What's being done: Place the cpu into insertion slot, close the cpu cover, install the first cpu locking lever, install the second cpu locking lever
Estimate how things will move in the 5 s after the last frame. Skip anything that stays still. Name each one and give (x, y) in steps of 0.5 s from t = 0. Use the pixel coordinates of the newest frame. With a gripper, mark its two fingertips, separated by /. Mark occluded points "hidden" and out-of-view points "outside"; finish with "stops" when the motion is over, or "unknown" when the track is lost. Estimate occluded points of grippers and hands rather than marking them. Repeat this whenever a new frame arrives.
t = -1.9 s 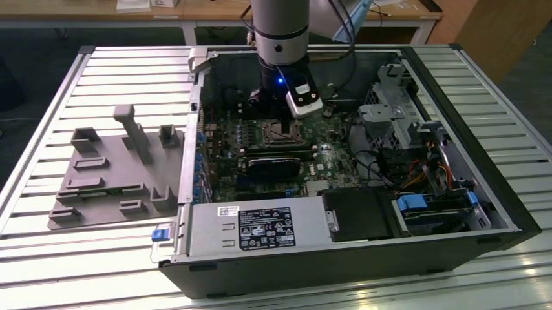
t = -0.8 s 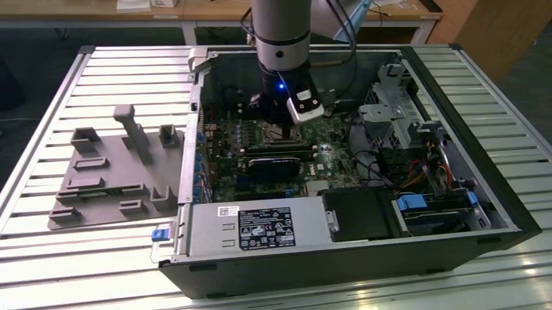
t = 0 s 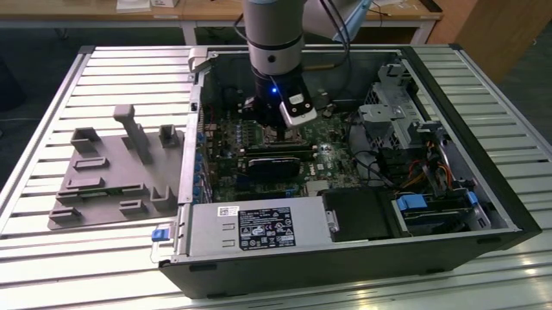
gripper: (282, 142)/(282, 142) (279, 144)/(279, 144) (279, 144)/(279, 144) (279, 144)/(279, 144) (278, 143)/(278, 143) (278, 144)/(278, 144) (278, 144)/(278, 144) (278, 146)/(278, 146) (276, 146)/(276, 146) (273, 147)/(272, 147) (270, 147)/(270, 147)

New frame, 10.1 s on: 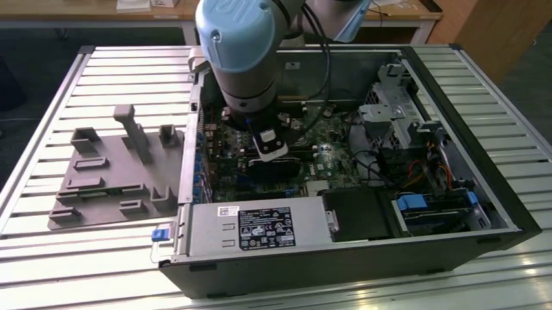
gripper: (261, 140)/(261, 140) (261, 138)/(261, 138) (263, 141)/(263, 141) (271, 140)/(271, 140) (279, 140)/(279, 140) (284, 139)/(284, 139) (284, 136)/(284, 136) (283, 134)/(283, 134) stops

